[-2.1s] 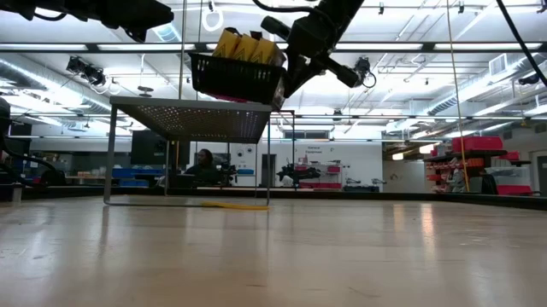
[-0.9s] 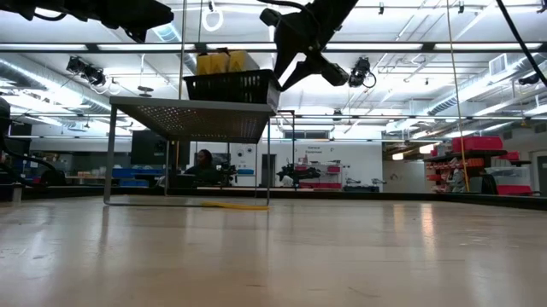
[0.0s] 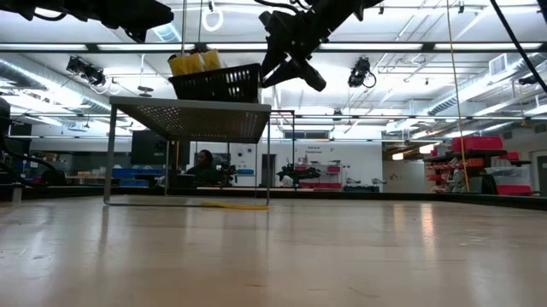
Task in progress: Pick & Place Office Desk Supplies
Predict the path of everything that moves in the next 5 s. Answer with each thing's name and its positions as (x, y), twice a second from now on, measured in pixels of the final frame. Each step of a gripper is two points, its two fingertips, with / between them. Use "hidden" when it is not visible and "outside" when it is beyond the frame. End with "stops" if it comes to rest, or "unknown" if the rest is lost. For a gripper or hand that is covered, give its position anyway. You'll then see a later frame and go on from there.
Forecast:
black basket of yellow boxes: (216, 79) (218, 81) (215, 81) (211, 82) (206, 82) (205, 82) (205, 82) (205, 82) (206, 80) (211, 71) (219, 62)
gray perforated metal shelf: (190, 147) (188, 147) (188, 147) (188, 147) (188, 147) (188, 147) (188, 147) (188, 147) (188, 145) (190, 142) (197, 138)
robot's left gripper: (174, 18)/(171, 13) (174, 18)/(171, 14) (174, 18)/(171, 14) (174, 18)/(171, 14) (175, 19)/(171, 14) (175, 19)/(171, 14) (175, 19)/(171, 14) (174, 20)/(171, 15) (175, 21)/(171, 16) (180, 33)/(176, 27) (184, 35)/(182, 31)
robot's right gripper: (262, 86)/(257, 78) (265, 88)/(261, 80) (281, 97)/(281, 96) (264, 96)/(263, 95) (251, 107)/(251, 107) (258, 111)/(258, 111) (255, 104)/(255, 104) (234, 92)/(234, 92) (239, 100)/(239, 100) (257, 95)/(251, 92) (283, 67)/(265, 63)

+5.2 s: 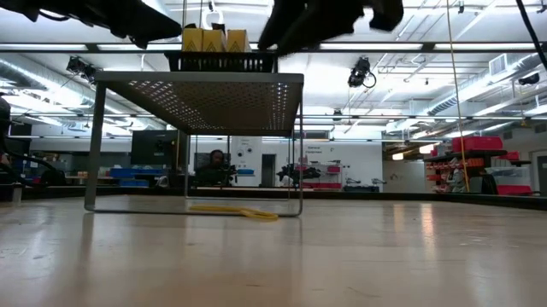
gray perforated metal shelf: (200, 136) (196, 137) (193, 138) (197, 139) (212, 140) stops
robot's right gripper: (277, 55)/(260, 48) (296, 111)/(268, 112) (267, 149)/(246, 138) (284, 177)/(280, 175) (263, 195)/(263, 194) (279, 217)/(267, 209) (275, 220)/(257, 208) (268, 219)/(258, 213) (282, 225)/(281, 225) (278, 223)/(265, 213) (267, 220)/(247, 205)

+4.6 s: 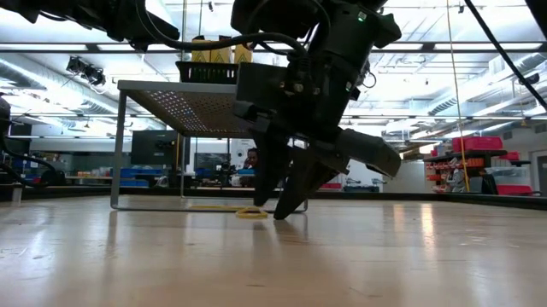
yellow cord: (232, 211) (230, 210) (228, 209) (273, 205) (318, 201) hidden hidden hidden hidden hidden hidden
robot's right gripper: (277, 222)/(258, 209) (265, 220)/(246, 206) (261, 221)/(259, 220) (277, 218)/(277, 218) (377, 164)/(377, 164) (478, 49)/(478, 49) outside outside outside outside outside

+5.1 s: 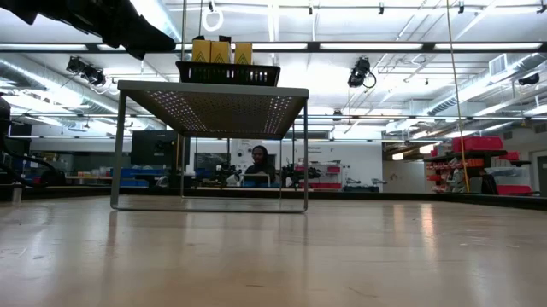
yellow cord: hidden hidden hidden hidden (466, 218) (375, 204) (367, 206) (366, 206) (366, 206) (363, 205) (356, 205)
green plastic basket: hidden hidden hidden hidden (496, 192) (404, 189) (394, 188) (392, 188) (392, 188) (388, 188) (376, 188)
robot's left gripper: (176, 48)/(173, 44) (176, 49)/(173, 46) (176, 49)/(173, 46) (175, 50)/(172, 47) (175, 50)/(172, 47) (175, 52)/(172, 48) (134, 5)/outside (135, 78)/(129, 73) (139, 77)/(134, 72) stops
robot's right gripper: outside outside outside outside (399, 176)/(387, 173) (323, 164)/(307, 155) (329, 160)/(305, 149) (358, 66)/(328, 67) (458, 123)/(408, 122) (467, 171)/(416, 165) (477, 172)/(427, 165)

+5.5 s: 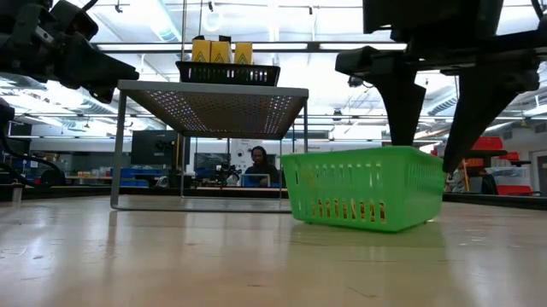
black basket of yellow boxes: (227, 67) (227, 67) (227, 67) (227, 67) (222, 69) (216, 72) stops
gray perforated metal shelf: (212, 140) (212, 140) (212, 140) (212, 140) (206, 141) (198, 142) stops
yellow cord: (350, 204) (350, 204) (329, 138) (309, 72) (291, 52) (276, 57) (266, 50) (263, 61) (265, 65) (267, 70) (269, 74)
green plastic basket: (364, 188) (364, 188) (345, 124) (326, 60) (307, 39) (288, 44) (277, 39) (273, 49) (274, 54) (277, 59) (278, 63)
robot's left gripper: (139, 79)/(135, 74) (138, 82)/(134, 77) (138, 82)/(134, 77) (138, 82)/(134, 77) (138, 82)/(134, 78) (138, 85)/(133, 80) (138, 85)/(133, 80) (137, 86)/(132, 82) stops
robot's right gripper: (446, 171)/(400, 161) (456, 183)/(408, 173) (423, 198)/(422, 197) (372, 41)/(372, 41) (331, 49)/(330, 49) (313, 47)/(313, 47) (299, 50)/(299, 50) (296, 62)/(296, 62) (296, 63)/(290, 62) (295, 63)/(282, 57) (288, 61)/(276, 57)

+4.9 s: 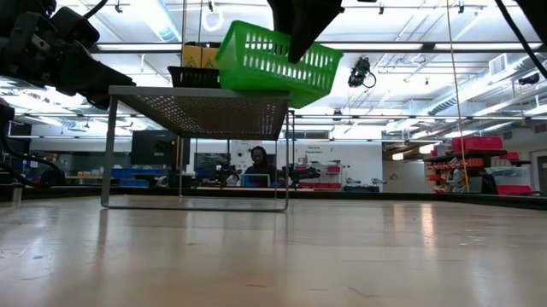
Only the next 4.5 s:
yellow cord: (269, 74) (269, 75) (269, 76) (269, 76) (269, 76) (269, 76) (266, 73) (258, 73) (237, 72) (213, 70)
green plastic basket: (279, 63) (277, 65) (276, 66) (276, 66) (276, 66) (276, 66) (273, 62) (266, 63) (243, 62) (216, 59)
robot's right gripper: (293, 62)/(280, 58) (283, 59)/(271, 53) (265, 47)/(253, 40) outside (320, 39)/(320, 39) (339, 65)/(339, 65) (347, 108)/(347, 108) (330, 75)/(330, 75) (302, 70)/(302, 70) (280, 68)/(280, 68)

